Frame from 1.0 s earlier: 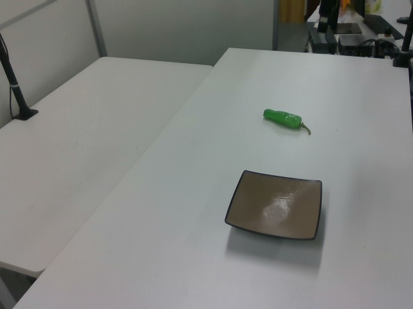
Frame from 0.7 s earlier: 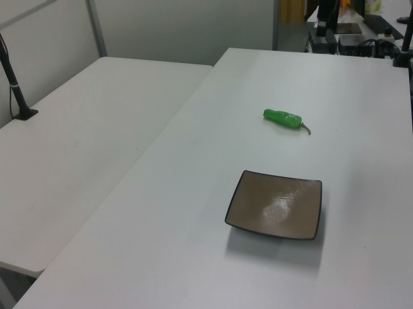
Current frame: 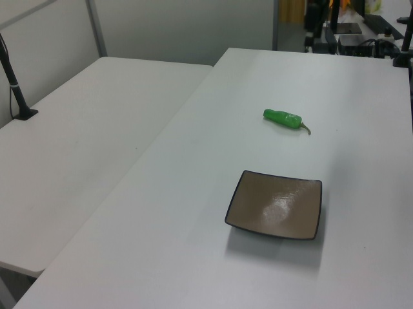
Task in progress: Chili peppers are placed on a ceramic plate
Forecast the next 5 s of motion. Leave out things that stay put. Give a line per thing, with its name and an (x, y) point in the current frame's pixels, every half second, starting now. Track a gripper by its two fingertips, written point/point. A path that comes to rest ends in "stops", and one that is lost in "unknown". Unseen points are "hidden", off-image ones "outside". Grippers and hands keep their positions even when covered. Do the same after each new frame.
green chili pepper: (284, 119) (284, 119) (284, 119) (284, 119) (284, 119) (285, 118) (285, 113) (289, 94) (292, 92) (291, 125) (289, 164)
gripper: (316, 38)/(308, 46) (297, 56)/(285, 64) (290, 86)/(278, 95) (288, 109)/(277, 120) (288, 113)/(277, 124) (285, 119)/(279, 124) (284, 117)/(280, 122) (287, 97)/(283, 101) (290, 96)/(288, 100) (293, 130)/(291, 136) (289, 168)/(287, 176)

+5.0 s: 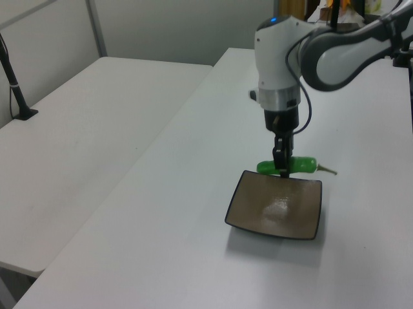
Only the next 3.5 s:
green chili pepper: (289, 166) (279, 183) (275, 194) (273, 199) stops
gripper: (288, 170)/(285, 177) (277, 186)/(275, 193) (271, 198)/(269, 205) (270, 200)/(267, 209) (270, 189)/(264, 207) (284, 133)/(277, 150) (317, 53)/(305, 64) (318, 41)/(312, 51)

